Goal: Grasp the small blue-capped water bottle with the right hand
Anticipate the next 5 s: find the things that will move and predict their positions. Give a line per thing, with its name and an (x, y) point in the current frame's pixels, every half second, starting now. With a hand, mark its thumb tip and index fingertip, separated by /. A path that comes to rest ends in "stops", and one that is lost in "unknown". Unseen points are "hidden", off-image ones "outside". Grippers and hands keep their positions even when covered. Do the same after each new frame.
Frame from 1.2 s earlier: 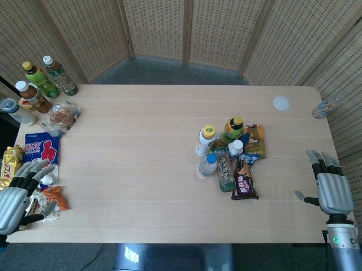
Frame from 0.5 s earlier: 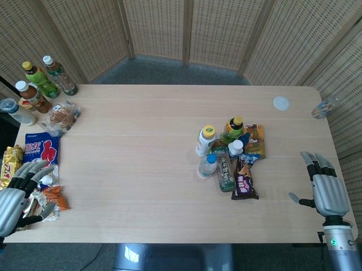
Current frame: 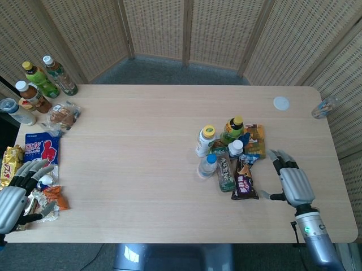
small blue-capped water bottle: (208, 167) (208, 167) (208, 167) (208, 167) (207, 166) (205, 165) (206, 168) (209, 174) (210, 176) (212, 182) (212, 185)
left robot hand: (55, 202)/(54, 167) (55, 200)/(55, 164) (56, 200)/(55, 164) (55, 200)/(53, 164) (52, 200)/(51, 164) (48, 200)/(45, 165) (49, 200)/(47, 164) (51, 200)/(49, 164) (51, 201)/(50, 165) (54, 201)/(52, 165) (50, 201)/(48, 165)
right robot hand: (261, 191)/(267, 150) (239, 194)/(240, 154) (230, 195)/(230, 154) (217, 191)/(215, 151) (209, 187)/(210, 148) (203, 186)/(204, 147) (204, 185)/(205, 147) (209, 188)/(210, 150) (209, 190)/(209, 151) (211, 197)/(213, 157) (206, 197)/(209, 159)

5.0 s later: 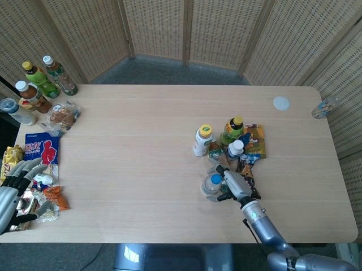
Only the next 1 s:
small blue-capped water bottle: (212, 185) (212, 189) (219, 186)
right robot hand: (206, 197)/(209, 159) (208, 195)/(210, 175) (217, 193)/(217, 174)

